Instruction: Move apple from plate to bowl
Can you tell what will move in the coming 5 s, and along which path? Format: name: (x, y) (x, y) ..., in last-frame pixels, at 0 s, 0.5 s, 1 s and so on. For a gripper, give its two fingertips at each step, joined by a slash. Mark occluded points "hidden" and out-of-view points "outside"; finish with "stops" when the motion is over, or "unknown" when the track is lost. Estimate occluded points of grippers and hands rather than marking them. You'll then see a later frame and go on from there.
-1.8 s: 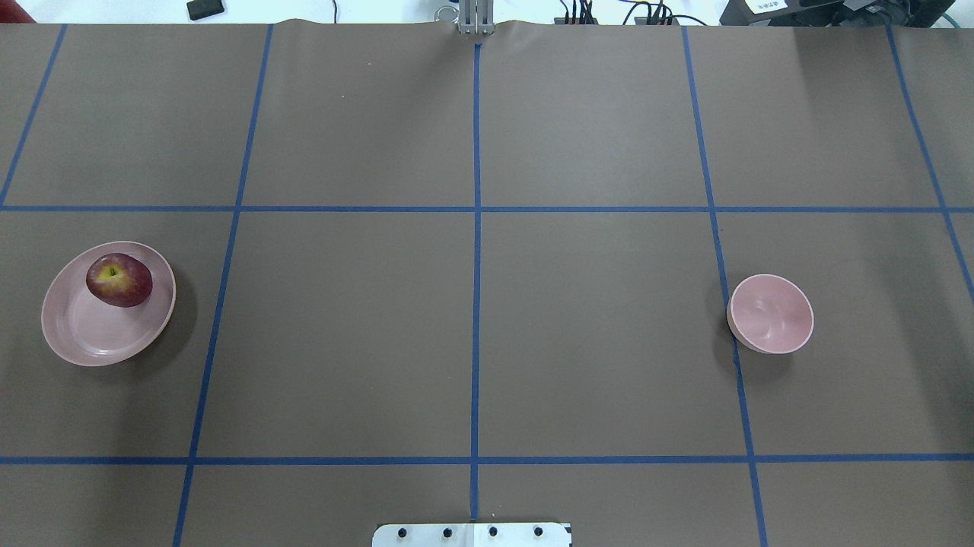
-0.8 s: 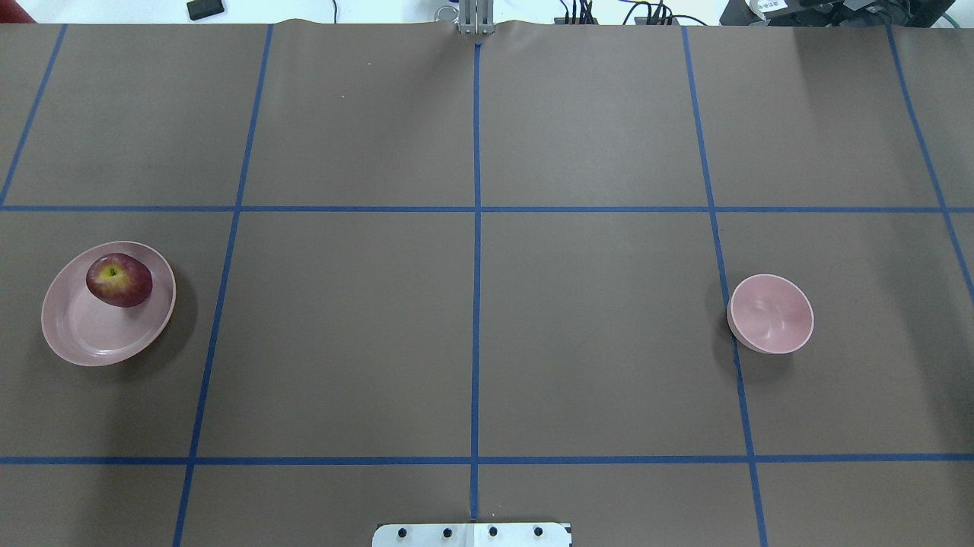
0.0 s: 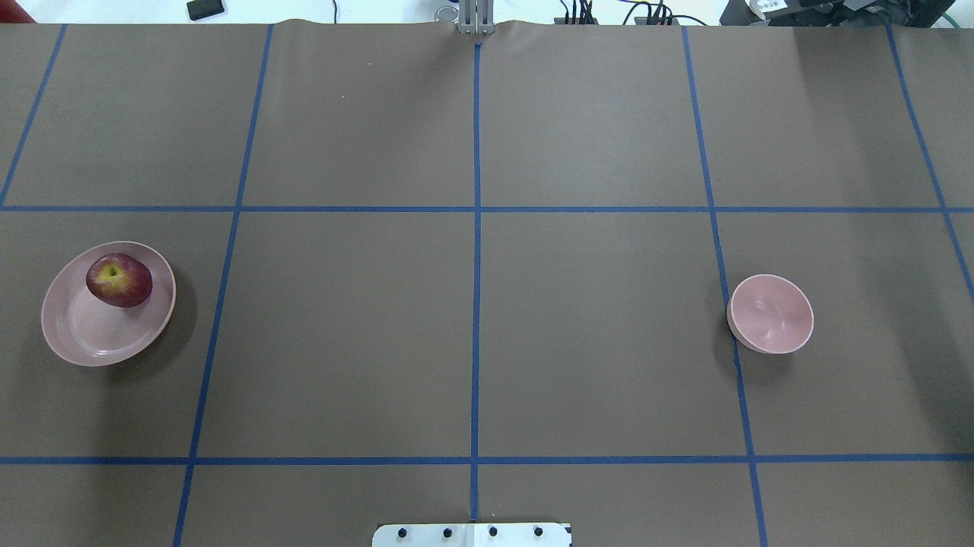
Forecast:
small pink bowl: (770, 315) (770, 315) (770, 315) (770, 315) (770, 314) (766, 310) (727, 293) (648, 258) (568, 224) (515, 204) (501, 206)
robot's left gripper: outside outside outside outside outside outside outside/(42, 215) (54, 247)/(104, 250) (75, 262)/(127, 267) (92, 274)/(145, 280) (102, 273)/(156, 279)
robot's right gripper: outside (895, 247)/(946, 256) (811, 275)/(863, 281) (781, 296)/(831, 298) (783, 309)/(819, 310) (798, 314)/(800, 314) (766, 289)/(768, 289) (665, 229)/(667, 229) (576, 213)/(578, 214) (554, 214)/(556, 214) (538, 216)/(540, 217)

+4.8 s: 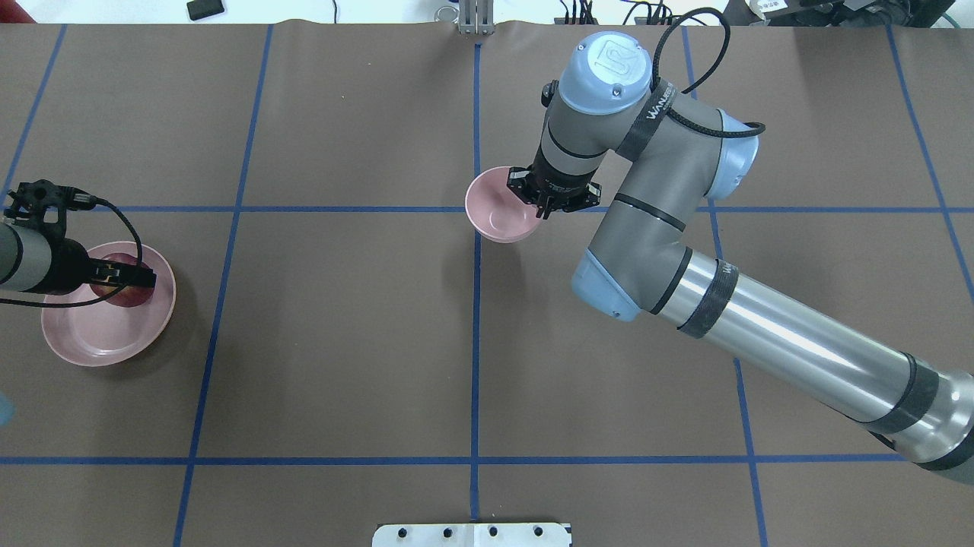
red apple: (122, 280) (124, 280) (125, 280) (126, 279) (126, 276) (163, 266) (284, 246) (429, 223) (450, 217) (470, 212) (485, 210)
small pink bowl: (504, 205) (494, 208) (485, 210) stops
robot's left gripper: (99, 274)/(153, 280) (105, 271)/(159, 277) (105, 271)/(159, 277) (107, 270)/(157, 276) (108, 269)/(155, 274) (124, 253)/(176, 258) (267, 240)/(323, 240) (409, 213)/(461, 208) (454, 192)/(503, 188) (460, 195)/(508, 193) (464, 204)/(510, 202)
robot's right gripper: (541, 214)/(544, 214) (530, 219)/(532, 219) (520, 217)/(522, 217) (514, 219)/(517, 220) (495, 212)/(525, 218) (570, 202)/(627, 215) (738, 252)/(793, 250) (901, 290)/(954, 280) (937, 304)/outside stops

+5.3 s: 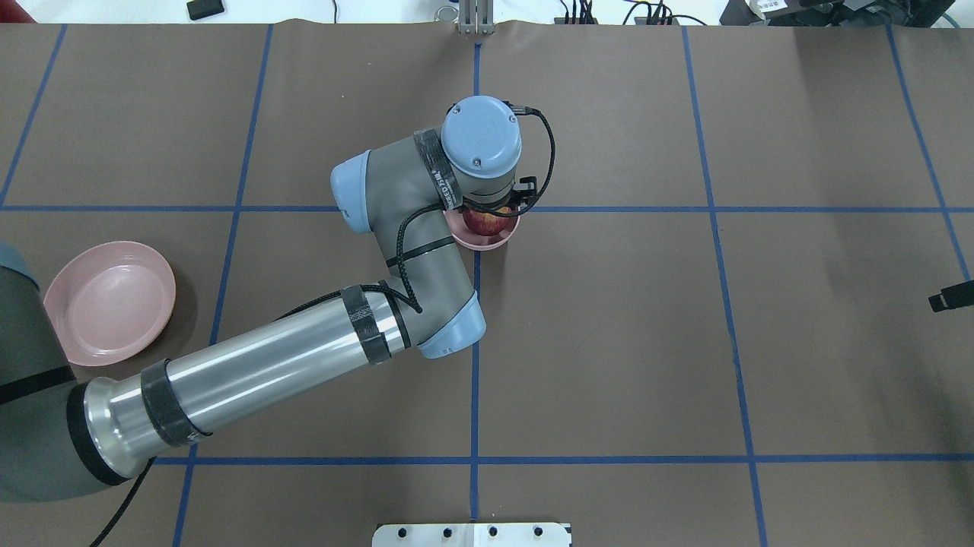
robot's left gripper: (463, 206)/(510, 204) (436, 206)/(492, 204) (256, 199)/(319, 211) (34, 168)/(96, 191) outside outside outside outside outside stops
robot's right gripper: (935, 304)/outside (934, 303)/outside (931, 282)/outside (954, 248)/outside outside outside outside outside outside outside outside

